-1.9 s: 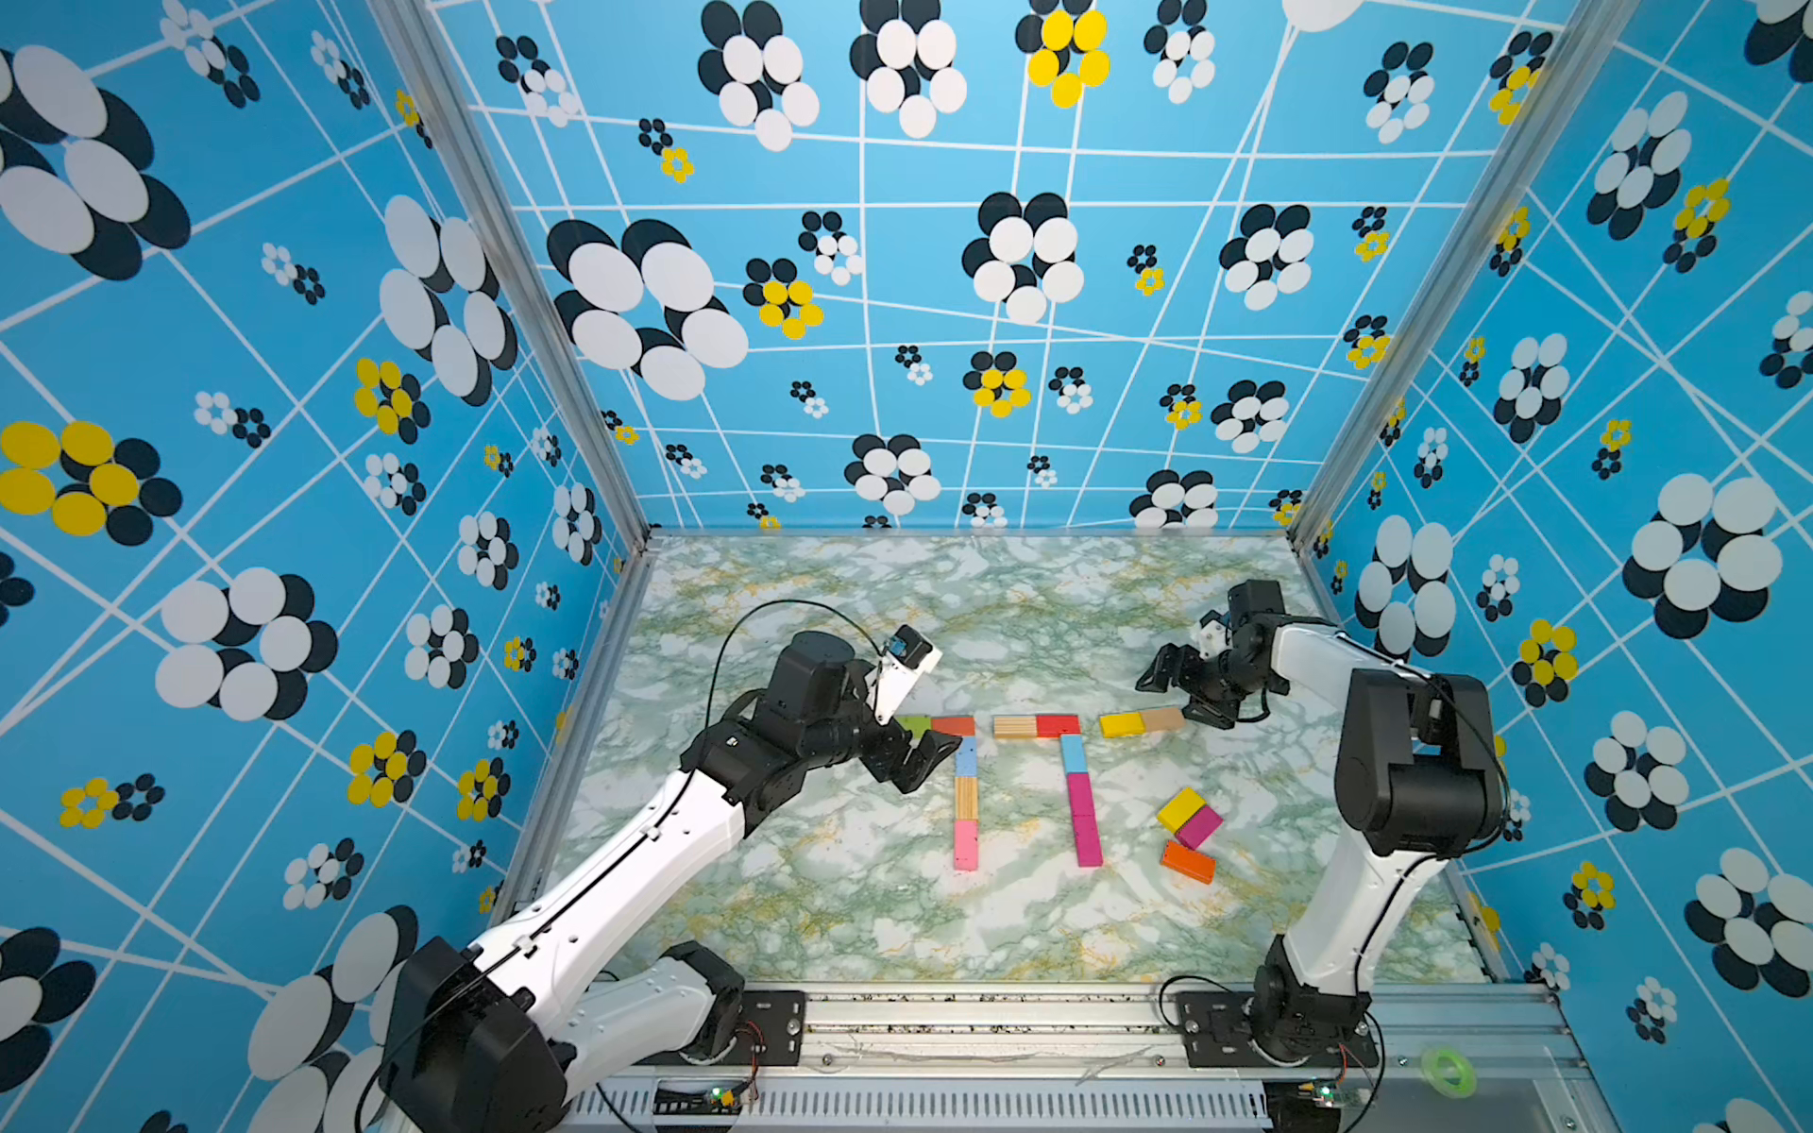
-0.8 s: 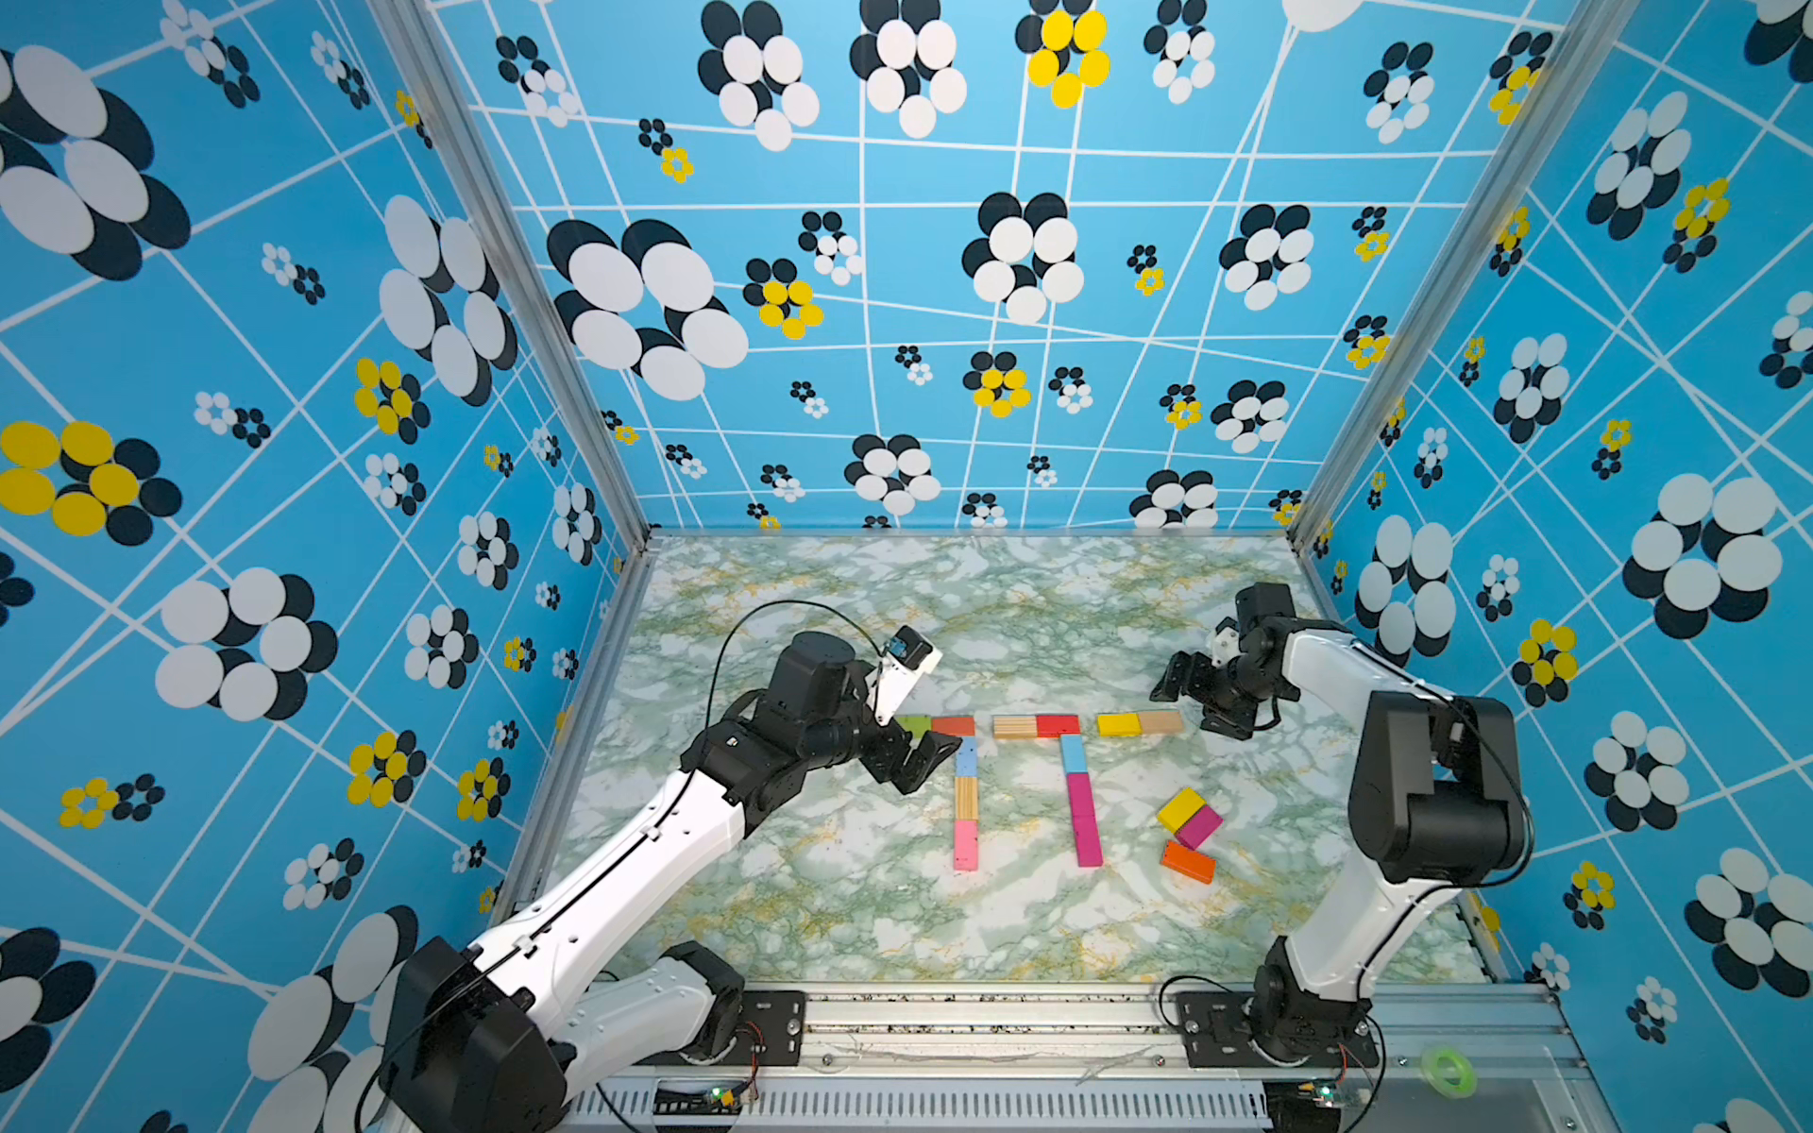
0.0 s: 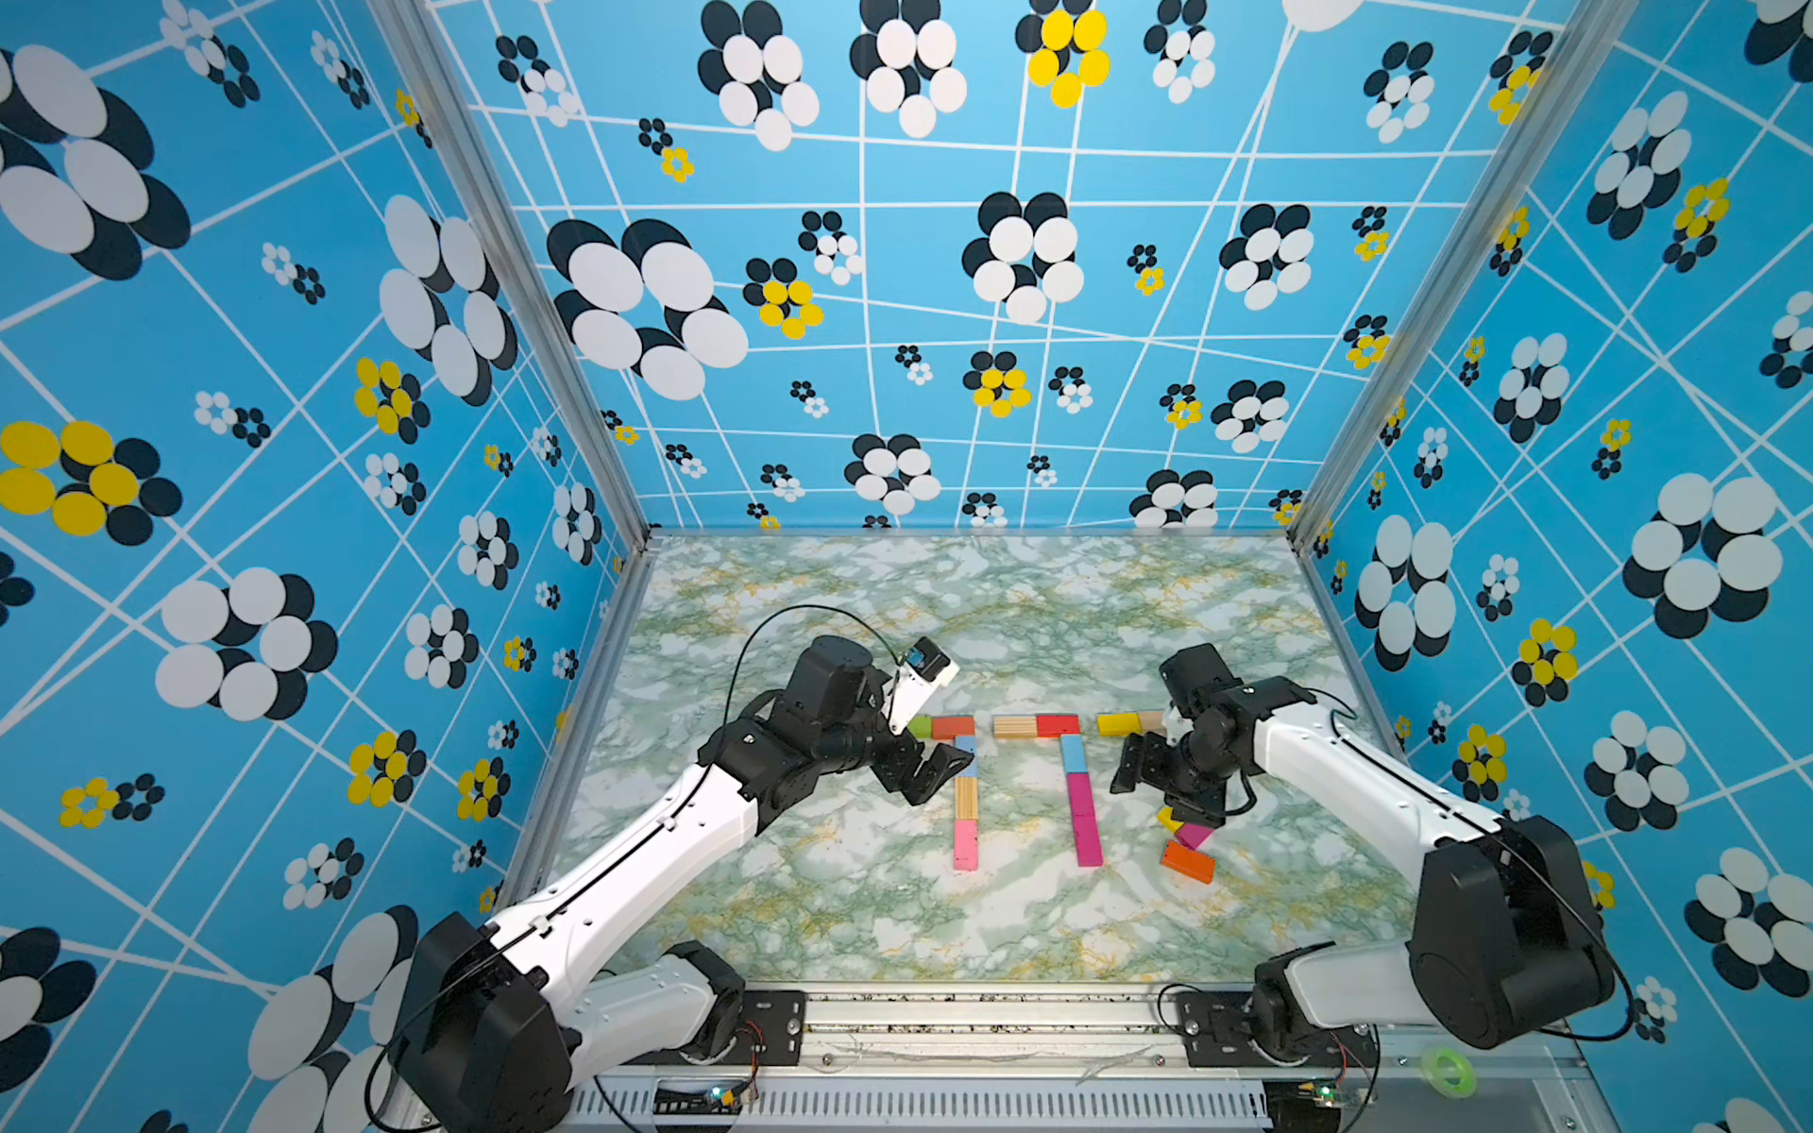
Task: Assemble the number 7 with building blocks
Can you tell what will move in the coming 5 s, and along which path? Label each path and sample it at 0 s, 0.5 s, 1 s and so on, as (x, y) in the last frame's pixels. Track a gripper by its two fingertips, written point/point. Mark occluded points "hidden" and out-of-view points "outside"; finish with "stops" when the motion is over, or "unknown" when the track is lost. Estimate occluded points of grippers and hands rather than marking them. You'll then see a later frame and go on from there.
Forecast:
yellow block: (1178, 807) hidden (1176, 811) (1180, 813) (1187, 813) (1187, 813) (1187, 816) (1184, 796) (1189, 780) (1191, 766) (1185, 760)
robot's right gripper: (1114, 789)/(1172, 815) (1103, 811)/(1161, 839) (1130, 809)/(1188, 841) (1147, 810)/(1189, 832) (1176, 798)/(1202, 806) (1163, 805)/(1199, 817) (1161, 817)/(1195, 830) (1167, 799)/(1190, 806) (1180, 780)/(1203, 780) (1178, 774)/(1200, 773) (1174, 768)/(1195, 768)

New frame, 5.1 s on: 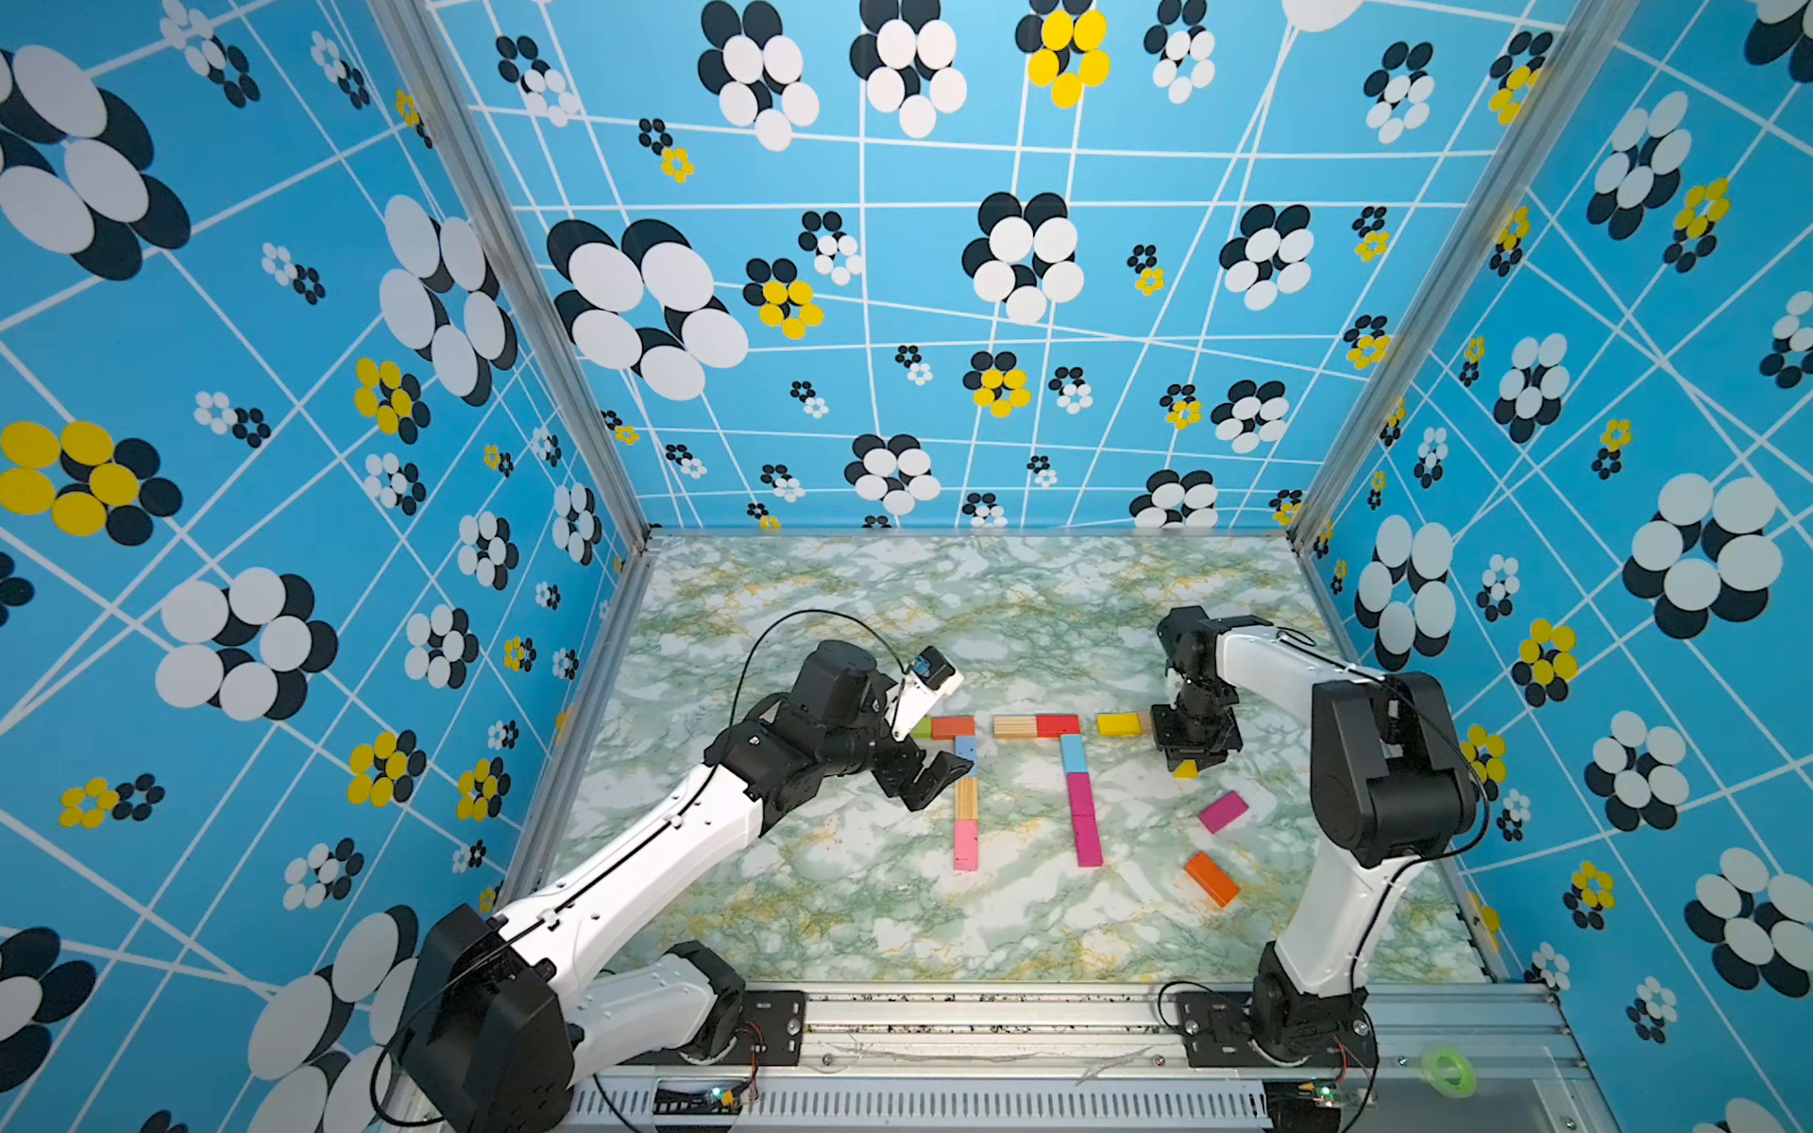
robot's left gripper: (925, 707)/(969, 766) (925, 707)/(969, 766) (925, 707)/(969, 766) (950, 724)/(985, 789) (964, 737)/(993, 806) stops
robot's right gripper: (1171, 767)/(1192, 767) (1168, 766)/(1191, 767) (1151, 758)/(1211, 763) (1142, 734)/(1198, 780) (1126, 738)/(1175, 785) (1134, 739)/(1180, 786) (1136, 732)/(1180, 777) (1135, 729)/(1180, 774) (1136, 675)/(1184, 714) (1116, 662)/(1163, 696) (1110, 669)/(1156, 703)

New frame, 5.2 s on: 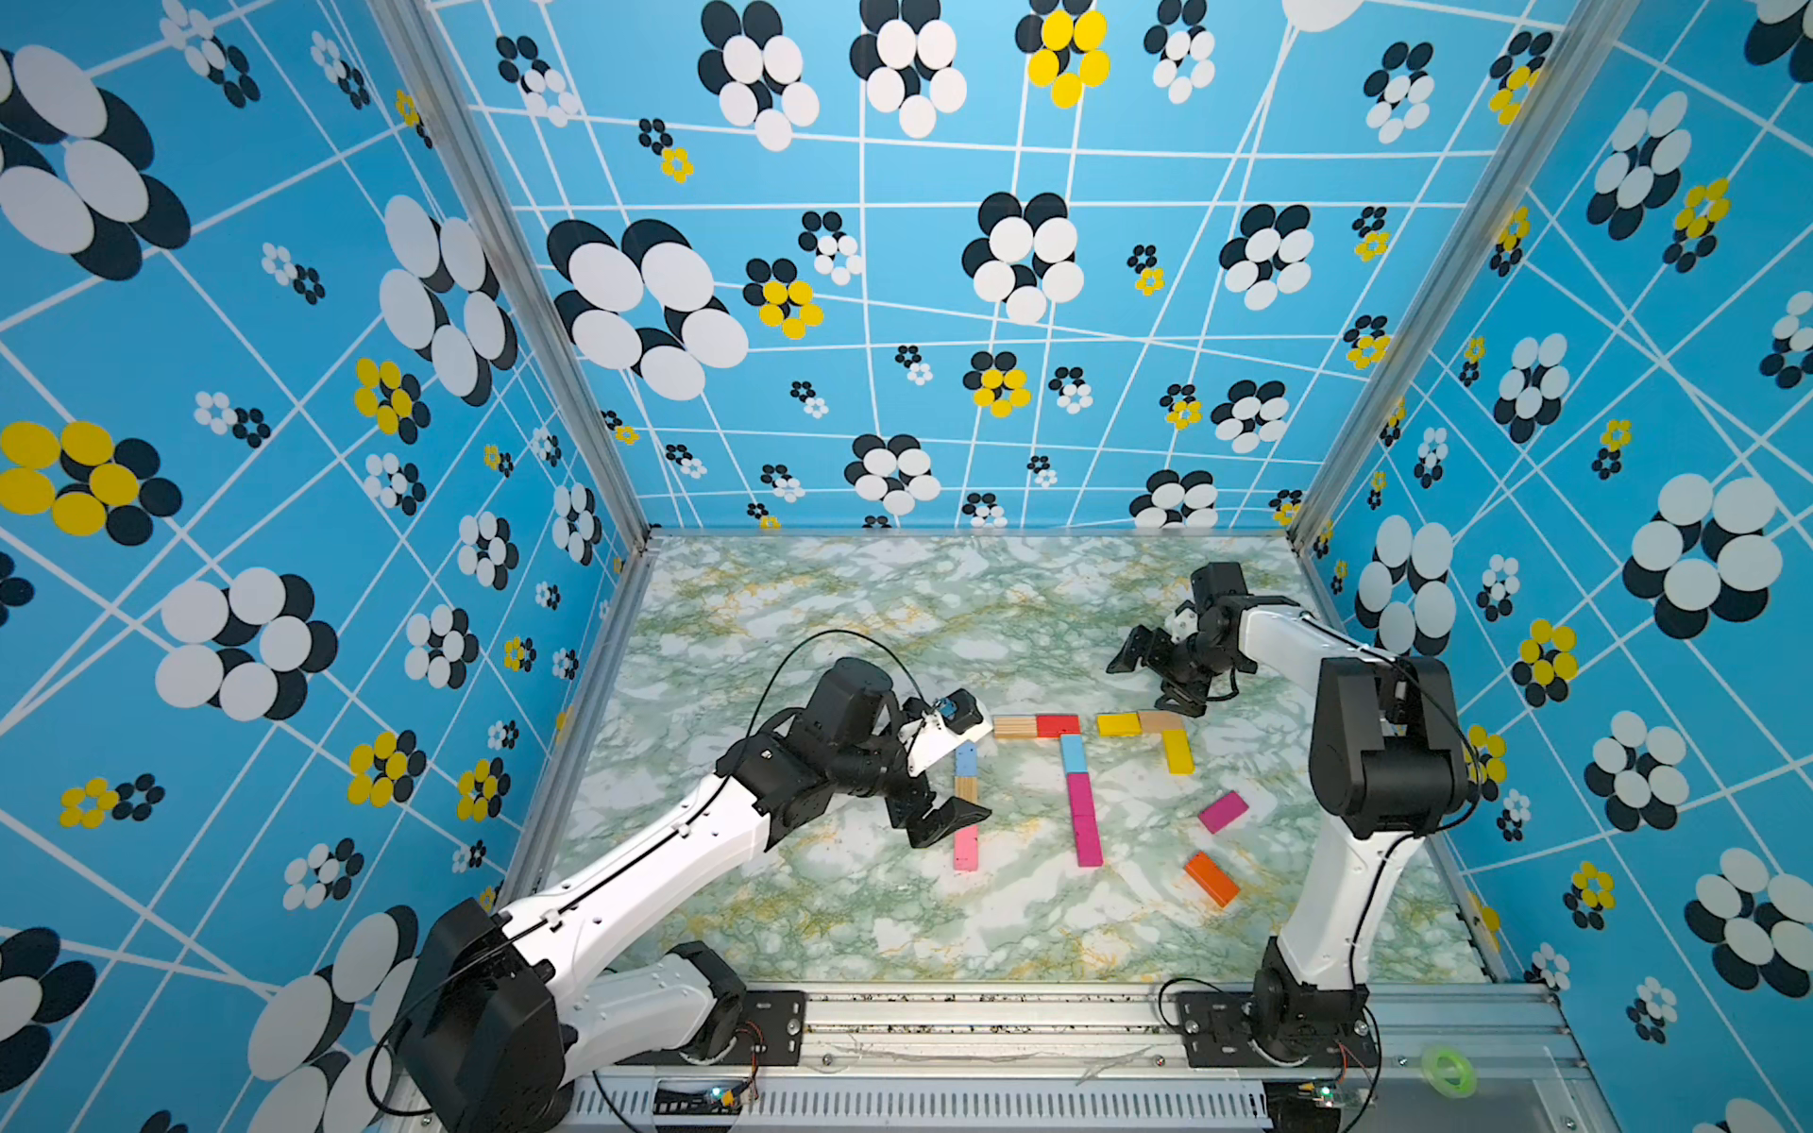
robot's right gripper: (1110, 669)/(1155, 703) (1097, 667)/(1142, 699) (1096, 667)/(1141, 700) (1095, 670)/(1139, 702) (1093, 673)/(1138, 704) (1093, 673)/(1137, 705) (1156, 646)/(1215, 680) (1204, 769)/(1258, 806) (1198, 807)/(1236, 836) (1207, 817)/(1226, 831) (1185, 833)/(1206, 842)

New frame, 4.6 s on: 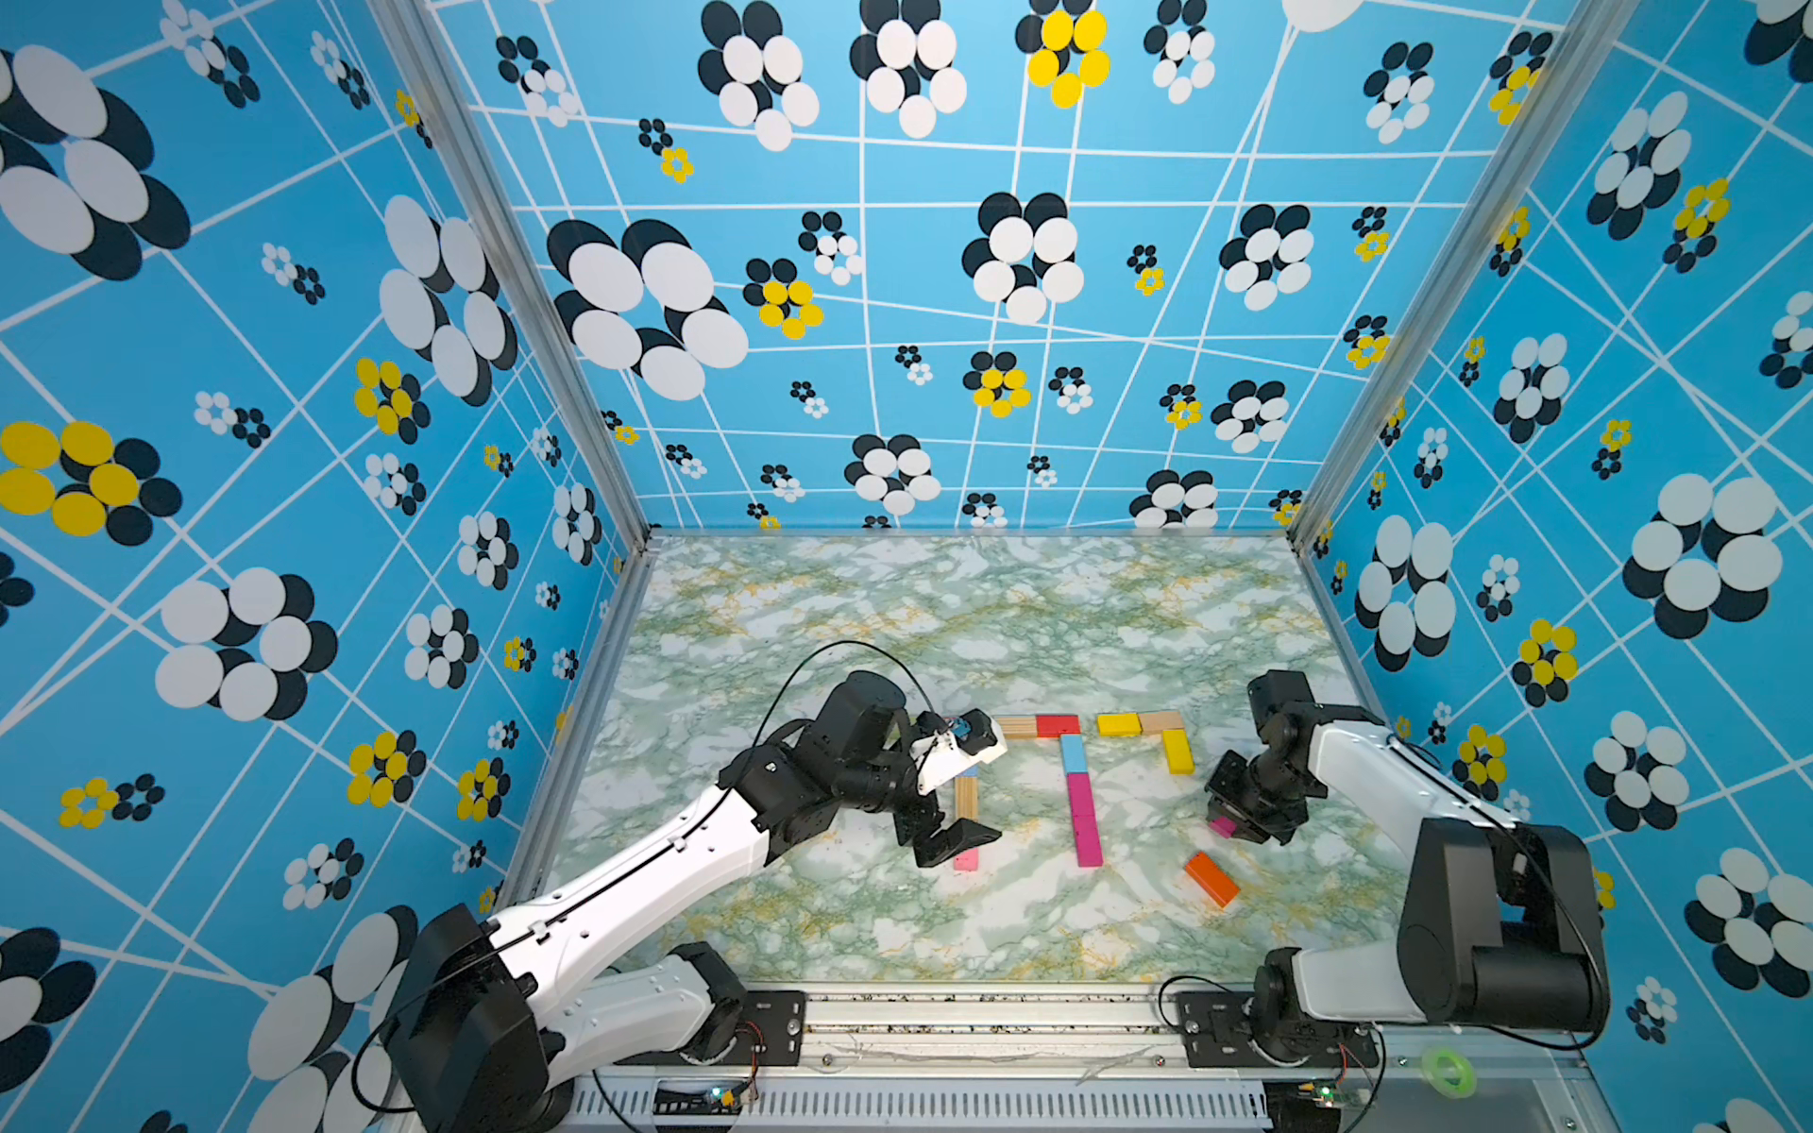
magenta block: (1229, 816) (1195, 830) (1189, 816) (1187, 809) (1187, 808) (1187, 807) (1187, 807) (1187, 807) (1187, 807) (1187, 807) hidden
robot's left gripper: (975, 756)/(997, 835) (974, 755)/(997, 835) (974, 755)/(997, 835) (974, 755)/(997, 834) (973, 754)/(996, 834) (931, 708)/(973, 782) stops
robot's right gripper: (1211, 817)/(1230, 831) (1179, 838)/(1200, 846) (1172, 822)/(1193, 828) (1171, 818)/(1200, 824) (1155, 790)/(1228, 817) (1153, 784)/(1213, 834) (1134, 778)/(1185, 830) (1131, 780)/(1182, 831) (1138, 778)/(1189, 829) (1129, 777)/(1178, 828) (1122, 775)/(1172, 826)

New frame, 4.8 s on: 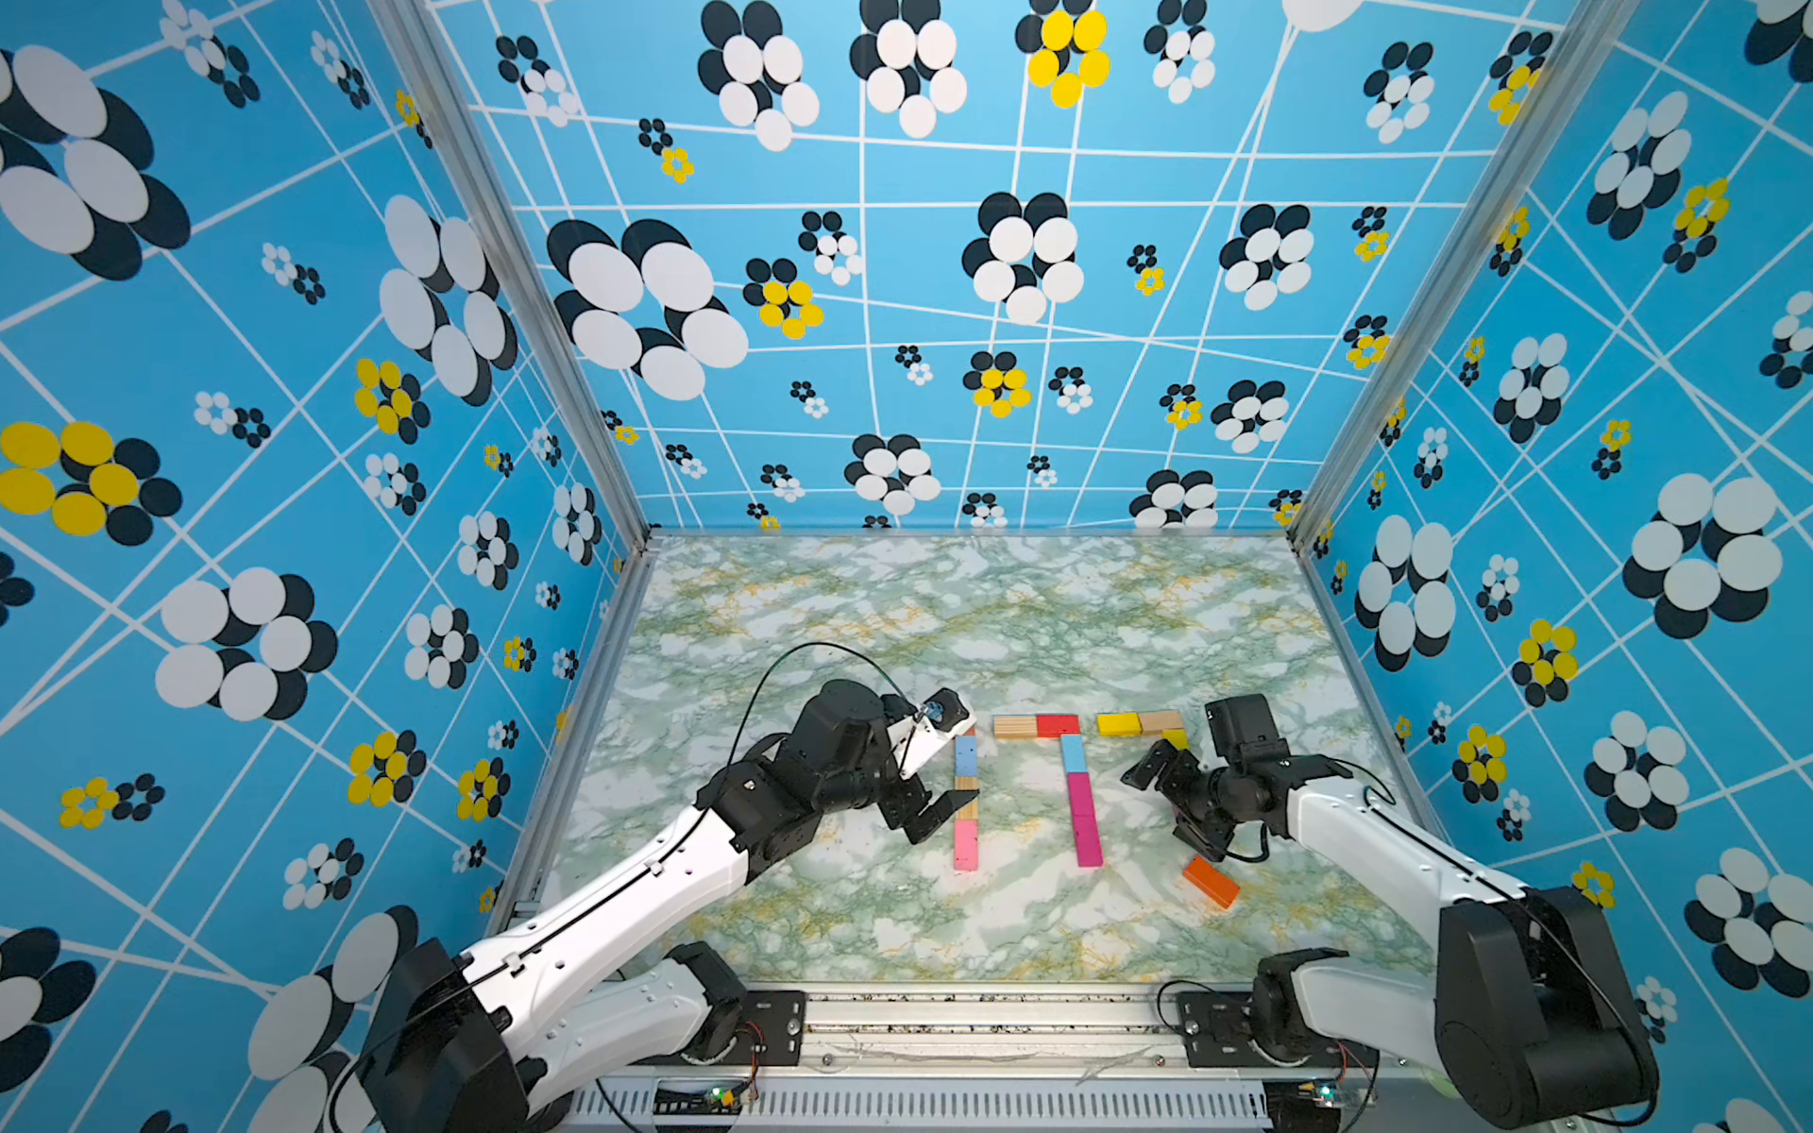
robot's right gripper: (1125, 778)/(1174, 830) (1113, 761)/(1164, 809) (1108, 754)/(1160, 800) (1112, 745)/(1163, 790) (1117, 744)/(1167, 790) (1143, 782)/(1195, 833) (1143, 776)/(1193, 826) (1144, 774)/(1194, 824) (1144, 773)/(1194, 822) (1165, 780)/(1223, 829) (1184, 832)/(1257, 880)

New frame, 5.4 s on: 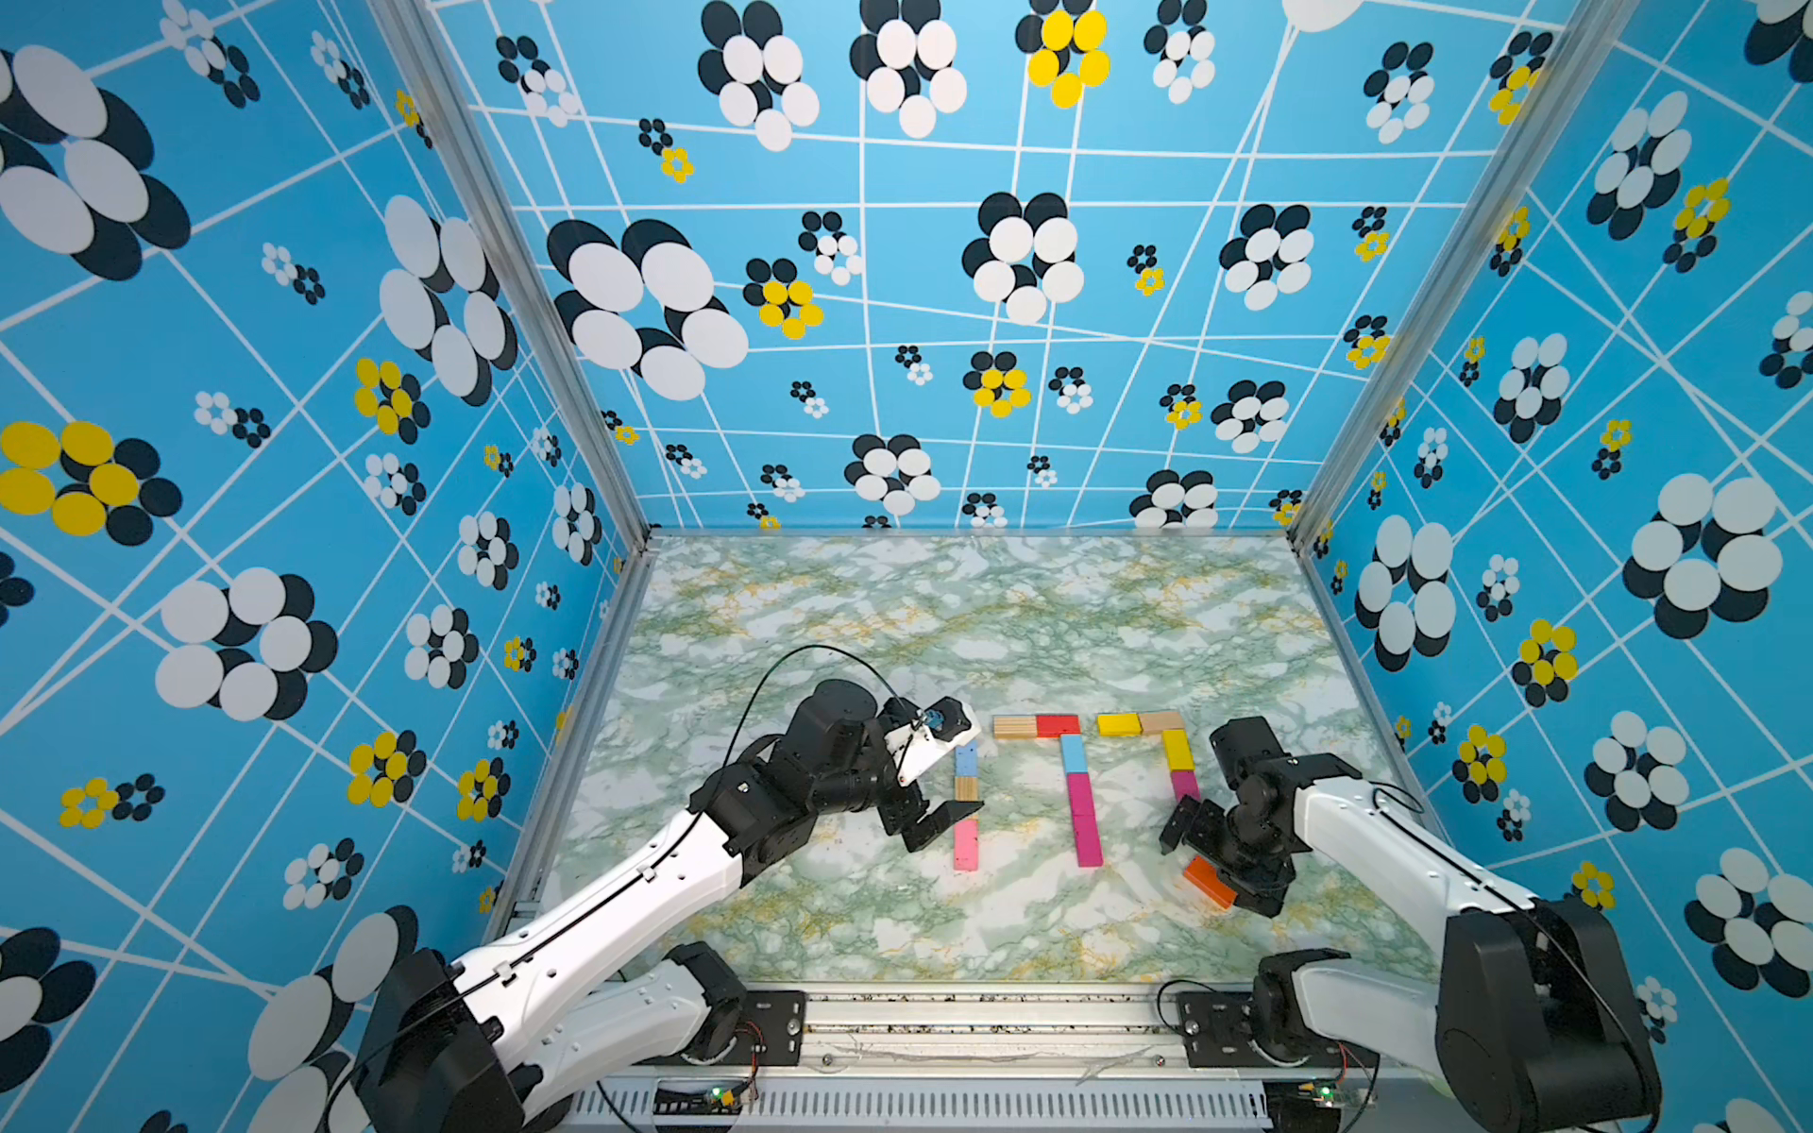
orange block: (1210, 881) (1193, 877) (1181, 875) (1173, 875) (1175, 876) (1185, 872) (1199, 856) (1198, 851) (1195, 848) (1193, 847) hidden
robot's right gripper: (1167, 852)/(1235, 900) (1148, 854)/(1216, 901) (1138, 841)/(1211, 871) (1128, 851)/(1191, 876) (1157, 865)/(1190, 876) (1174, 870)/(1197, 877) (1191, 849)/(1214, 855) (1188, 847)/(1211, 853) (1185, 845)/(1208, 850) (1179, 842)/(1211, 851) (1151, 820)/(1224, 858)

